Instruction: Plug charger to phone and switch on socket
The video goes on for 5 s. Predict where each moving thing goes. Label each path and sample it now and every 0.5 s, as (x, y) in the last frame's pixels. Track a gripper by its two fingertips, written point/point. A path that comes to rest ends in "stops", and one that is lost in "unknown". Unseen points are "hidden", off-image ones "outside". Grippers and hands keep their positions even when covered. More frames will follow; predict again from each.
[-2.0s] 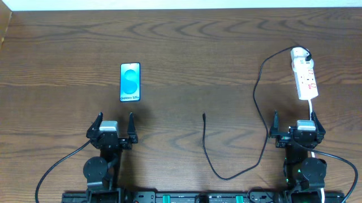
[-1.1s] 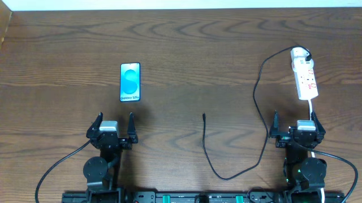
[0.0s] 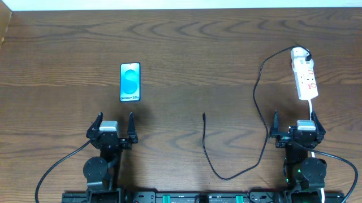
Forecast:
robot's left gripper: (103, 113)/(130, 114) (103, 113)/(130, 114) (102, 111)/(130, 113) (97, 104)/(126, 104) (88, 66)/(119, 65) (94, 51)/(122, 47) (105, 59)/(127, 56) (102, 61)/(130, 57) (102, 63)/(129, 59) (110, 70)/(135, 67) (113, 73)/(138, 70)

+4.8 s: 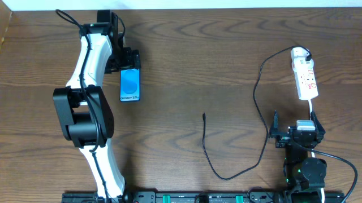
robot's left gripper: (112, 70)/(137, 67) (118, 76)/(142, 74) (120, 77)/(144, 75) (119, 80)/(143, 78) (118, 80)/(142, 78) (118, 80)/(142, 78) (118, 80)/(142, 78) stops

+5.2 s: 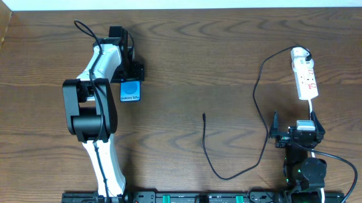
blue-screen Galaxy smartphone: (130, 82) (130, 82) (130, 82) (130, 82) (130, 83) (130, 84) (137, 81) (156, 76) (171, 69) (175, 61) (175, 60)
robot's left gripper: (120, 81)/(140, 80) (121, 81)/(139, 81) (121, 81)/(139, 81) (121, 81)/(139, 81) (121, 81)/(139, 80) (121, 82)/(139, 82) (119, 78)/(138, 78) (150, 77)/(164, 70) (170, 73)/(174, 53) (174, 69)/(174, 48) (174, 69)/(174, 47)

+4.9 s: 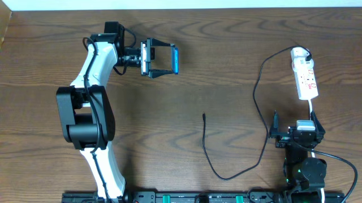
blue-screen Galaxy smartphone: (175, 60) (175, 60) (175, 60) (175, 60) (175, 60) (175, 60) (175, 60) (174, 62) (173, 65) (174, 66) (177, 70)
robot's left gripper: (174, 69)/(174, 47) (174, 69)/(174, 47) (174, 69)/(174, 47) (174, 69)/(174, 47) (174, 69)/(174, 47) (174, 69)/(174, 47) (174, 69)/(174, 47) (173, 71)/(174, 50) (170, 74)/(173, 54) (171, 75)/(175, 54) (176, 78)/(180, 58)
robot's right gripper: (276, 111)/(311, 112) (276, 111)/(311, 112) (276, 111)/(311, 112) (276, 111)/(311, 112) (276, 111)/(311, 112) (276, 111)/(311, 112) (276, 111)/(311, 112) (276, 111)/(311, 112) (277, 111)/(311, 112) (283, 105)/(321, 107) (296, 92)/(340, 91)

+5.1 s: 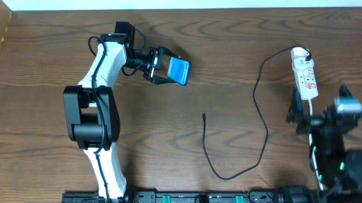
blue-screen Galaxy smartphone: (178, 70) (176, 75) (179, 73) (186, 73) (193, 74) (199, 75) (203, 76) (204, 76) (204, 78) (210, 75) (225, 58)
robot's left gripper: (175, 80)/(180, 60) (173, 84)/(180, 65) (173, 83)/(181, 65) (177, 78)/(184, 58) (190, 83)/(197, 63) (195, 84)/(201, 63) (197, 85)/(202, 64) (198, 85)/(203, 65) (198, 85)/(204, 65) (198, 86)/(205, 62) (198, 72)/(206, 48)
robot's right gripper: (293, 84)/(337, 82) (241, 63)/(266, 50) (229, 59)/(244, 66) (209, 66)/(225, 72) (199, 71)/(217, 75) (197, 74)/(215, 76) (200, 75)/(212, 76) (200, 77)/(208, 77) (203, 77)/(206, 77) (210, 75)/(210, 75) (234, 56)/(234, 56)

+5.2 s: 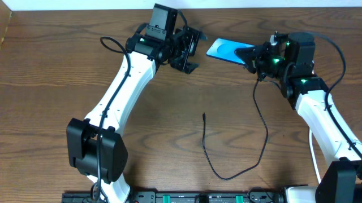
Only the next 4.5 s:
blue-screen Galaxy smartphone: (231, 52) (227, 36) (223, 36) (223, 36) (221, 37) (219, 38) (210, 34) (183, 37) (153, 54) (149, 66)
robot's left gripper: (198, 60)/(206, 36) (200, 42)/(208, 17) (204, 41)/(212, 17) (209, 39)/(215, 21) (211, 36)/(215, 26) (212, 30)/(213, 29) (208, 30)/(209, 28) (165, 22)/(165, 21) (150, 46)/(151, 45) (152, 54)/(153, 54)
robot's right gripper: (236, 52)/(236, 52) (236, 36)/(236, 36) (226, 36)/(226, 36) (225, 37)/(225, 37) (222, 38)/(222, 38) (221, 38)/(221, 38) (219, 26)/(214, 52) (225, 37)/(227, 59) (219, 54)/(231, 70) (216, 58)/(238, 70)

